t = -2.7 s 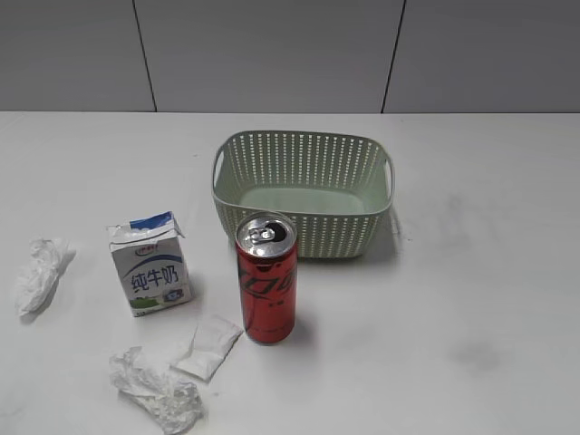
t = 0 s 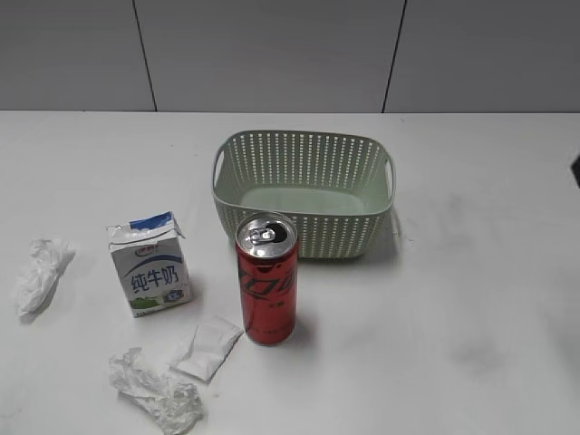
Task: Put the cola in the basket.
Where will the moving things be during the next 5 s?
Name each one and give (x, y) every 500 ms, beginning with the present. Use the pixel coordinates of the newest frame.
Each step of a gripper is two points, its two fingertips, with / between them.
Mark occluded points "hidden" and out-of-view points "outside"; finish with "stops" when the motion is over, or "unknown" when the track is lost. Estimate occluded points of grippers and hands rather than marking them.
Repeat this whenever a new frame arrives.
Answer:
red cola can: (267, 279) (267, 279) (267, 279) (267, 279) (268, 278) (256, 248) (272, 99) (316, 115) (317, 149) (308, 171) (308, 170)
robot's right gripper: outside (392, 172)/(441, 148) (237, 232)/(288, 199) (244, 253)/(292, 218) (253, 280)/(296, 247) (246, 254)/(286, 226) (240, 68)/(284, 39) (321, 101)/(358, 79) (300, 170)/(332, 150) (286, 165)/(328, 143) (329, 52)/(377, 44)

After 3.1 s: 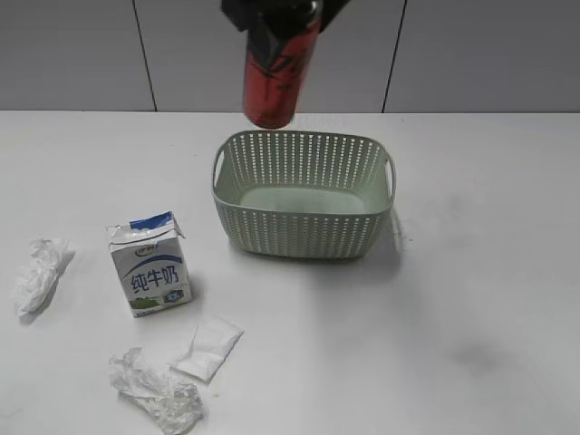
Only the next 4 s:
red cola can: (279, 61) (325, 131) (315, 154) (308, 171) stops
robot's right gripper: (272, 55)/(315, 27) (313, 124)/(348, 103) (299, 170)/(332, 151) (283, 150)/(326, 129) (369, 34)/(417, 29) (522, 4)/(576, 4) outside outside outside

